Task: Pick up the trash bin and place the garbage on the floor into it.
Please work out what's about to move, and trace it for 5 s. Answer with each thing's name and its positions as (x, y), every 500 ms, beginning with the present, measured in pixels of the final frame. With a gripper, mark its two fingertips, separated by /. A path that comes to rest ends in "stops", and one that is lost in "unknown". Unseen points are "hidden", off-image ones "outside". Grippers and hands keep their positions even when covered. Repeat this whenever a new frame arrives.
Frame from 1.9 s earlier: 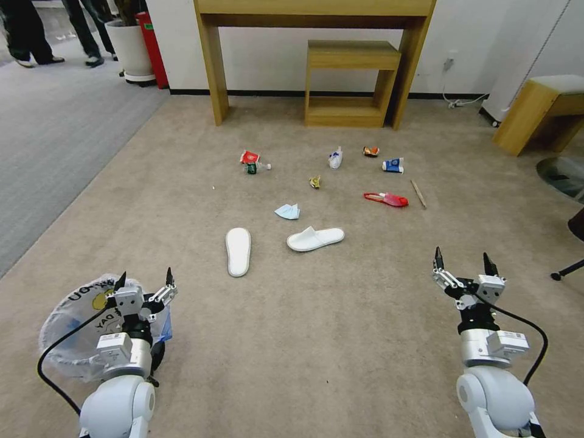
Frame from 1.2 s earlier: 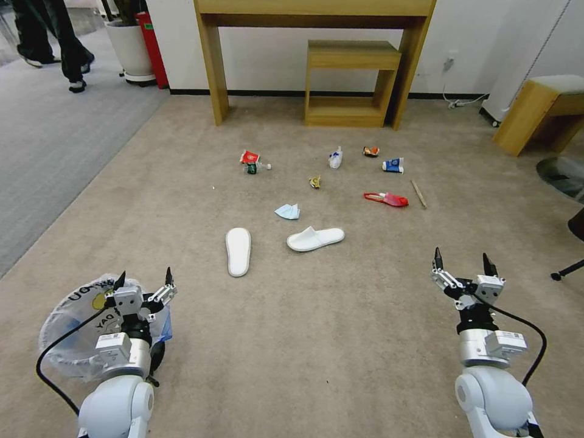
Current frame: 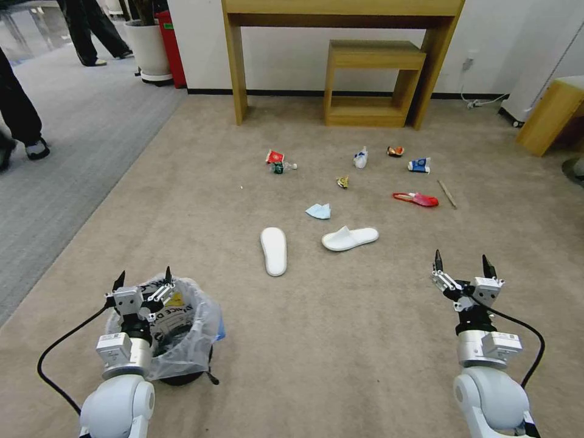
trash bin with plastic liner: (164, 329) (205, 328) stops
white slipper: (274, 251) (298, 251) stops
robot's left gripper: (126, 276)/(171, 270) (127, 276)/(172, 271) (128, 276)/(172, 271) (133, 282)/(176, 277) (139, 292)/(181, 285) (135, 308)/(177, 299) (142, 325)/(182, 316) (144, 329)/(183, 320) (146, 331)/(185, 321) (149, 326)/(179, 319) (159, 320)/(168, 318)
robot's right gripper: (485, 258)/(438, 253) (484, 258)/(438, 253) (483, 258)/(435, 253) (486, 261)/(438, 256) (490, 263)/(442, 258) (495, 267)/(446, 261) (497, 269)/(447, 263) (499, 268)/(448, 263) (498, 267)/(448, 261) (500, 264)/(449, 258) (499, 261)/(448, 255)

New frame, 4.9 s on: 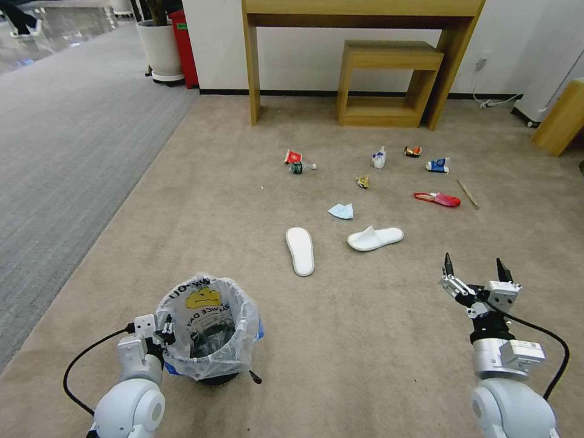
trash bin with plastic liner: (208, 328) (207, 325) (210, 322) (207, 323) (203, 319) (198, 314) (194, 309) (192, 305) (190, 300) stops
white slipper: (300, 251) (300, 251) (300, 251) (300, 251) (300, 251) (300, 251) (300, 251) (300, 251) (300, 251) (301, 256) (301, 264)
robot's left gripper: (157, 321)/(171, 318) (162, 321)/(165, 320) (166, 319)/(169, 318) (165, 314)/(167, 313) (159, 308)/(161, 307) (155, 299)/(157, 298) (157, 290)/(159, 290) (153, 284)/(155, 283) (147, 284)/(149, 284) stops

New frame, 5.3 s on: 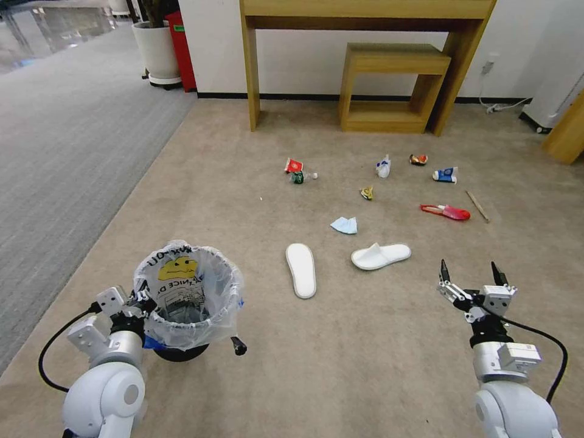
trash bin with plastic liner: (188, 299) (188, 299) (188, 299) (187, 300) (187, 301) (187, 303) (186, 305) (183, 312) (178, 316) (174, 321) (173, 324)
white slipper: (301, 270) (302, 286) (304, 307) (305, 330) (306, 353) (307, 364) stops
robot's left gripper: (145, 284)/(146, 284) (144, 284)/(146, 284) (144, 284)/(146, 283) (144, 284)/(145, 283) (144, 286)/(146, 285) (144, 288)/(146, 287) (144, 290)/(146, 289) (143, 293)/(144, 293) (134, 302)/(136, 301) (132, 306)/(133, 305) (130, 309)/(132, 308)
robot's right gripper: (493, 265)/(443, 262) (491, 265)/(441, 263) (490, 266)/(441, 263) (490, 265)/(440, 263) (488, 266)/(439, 263) (478, 266)/(432, 263) (469, 262)/(428, 260) (437, 275)/(404, 278) (406, 322)/(379, 326) (373, 344)/(352, 347) (362, 346)/(343, 348)

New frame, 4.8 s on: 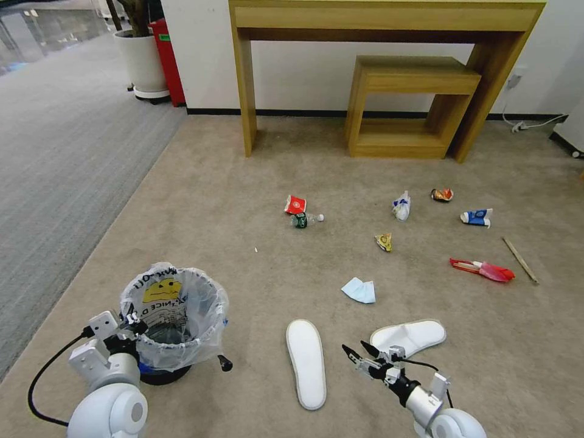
trash bin with plastic liner: (173, 322) (172, 326) (171, 325) (169, 324) (168, 323) (169, 324) (173, 326) (181, 321) (195, 320) (201, 323) (205, 329)
white slipper: (307, 364) (307, 364) (307, 364) (306, 364) (304, 364) (314, 354) (319, 320) (309, 269) (282, 234) (255, 250) (229, 272)
robot's left gripper: (131, 308)/(132, 307) (129, 311)/(131, 310) (129, 310)/(130, 309) (125, 310)/(127, 309) (125, 310)/(127, 309) (125, 311)/(127, 310) (132, 311)/(134, 311) (138, 307)/(140, 306) (153, 304)/(154, 303) (157, 308)/(159, 307) (163, 310)/(165, 309)
robot's right gripper: (363, 343)/(344, 347) (351, 355)/(332, 358) (334, 364)/(317, 369) (314, 365)/(297, 370) (306, 369)/(300, 371) (307, 366)/(307, 366) (317, 325)/(317, 326) (307, 277)/(306, 278) (282, 249)/(281, 250) (249, 273)/(248, 274) (234, 294)/(234, 295)

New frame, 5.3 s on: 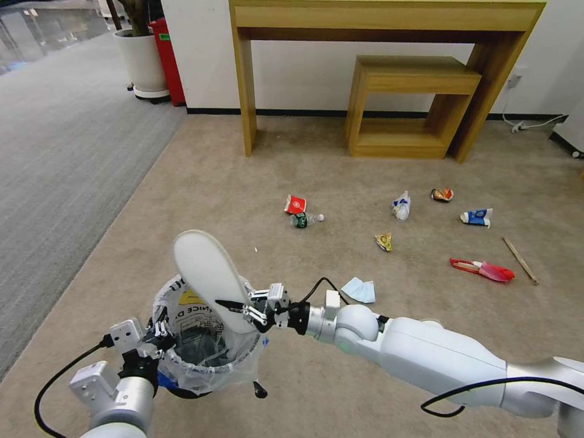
trash bin with plastic liner: (206, 333) (205, 331) (206, 331) (210, 331) (215, 331) (223, 330) (227, 325) (227, 321) (229, 318) (234, 318) (238, 318)
white slipper: (216, 281) (204, 291) (202, 294) (208, 292) (214, 289) (222, 285) (220, 281) (227, 281) (233, 278) (234, 273) (231, 273)
robot's left gripper: (164, 312)/(166, 311) (163, 311)/(165, 310) (166, 311)/(167, 311) (171, 312)/(173, 311) (172, 309)/(174, 309) (180, 306)/(182, 306) (186, 302)/(188, 301) (182, 299)/(184, 298) (189, 296)/(190, 295) (195, 297)/(197, 296) (196, 295)/(197, 295)
robot's right gripper: (220, 301)/(219, 302) (217, 309)/(213, 322) (226, 296)/(214, 334) (220, 302)/(210, 348) (224, 295)/(216, 343) (234, 297)/(226, 338) (231, 291)/(223, 331) (232, 286)/(225, 332) (244, 284)/(240, 331) (242, 279)/(238, 325) (239, 285)/(238, 332)

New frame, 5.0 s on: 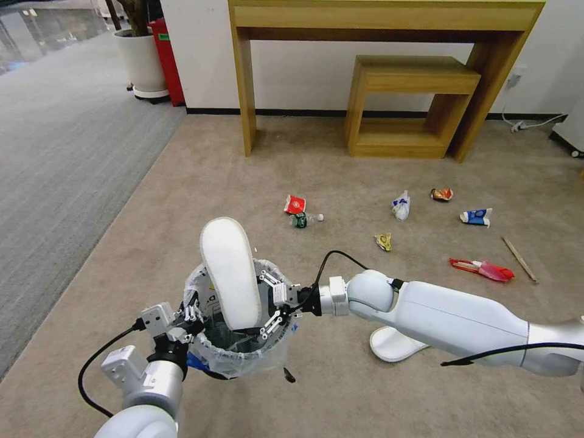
trash bin with plastic liner: (238, 318) (242, 316) (245, 315) (243, 309) (243, 310) (244, 307) (244, 302) (242, 300) (244, 299) (247, 300) (251, 300)
white slipper: (231, 273) (235, 266) (231, 258) (231, 264) (231, 260) (223, 259) (217, 257) (220, 259) (224, 259) (236, 276) (248, 292)
robot's left gripper: (196, 295)/(197, 295) (200, 294)/(201, 293) (201, 292)/(203, 291) (200, 288)/(201, 287) (201, 286)/(203, 285) (200, 285)/(202, 284) (201, 285)/(202, 284) (201, 284)/(202, 283) stops
robot's right gripper: (239, 285)/(238, 332) (246, 273)/(247, 319) (242, 267)/(249, 312) (244, 272)/(256, 315) (247, 269)/(259, 310) (237, 268)/(248, 310) (232, 263)/(248, 304) (242, 262)/(259, 303) (246, 263)/(265, 303) (252, 258)/(272, 296) (249, 257)/(267, 294)

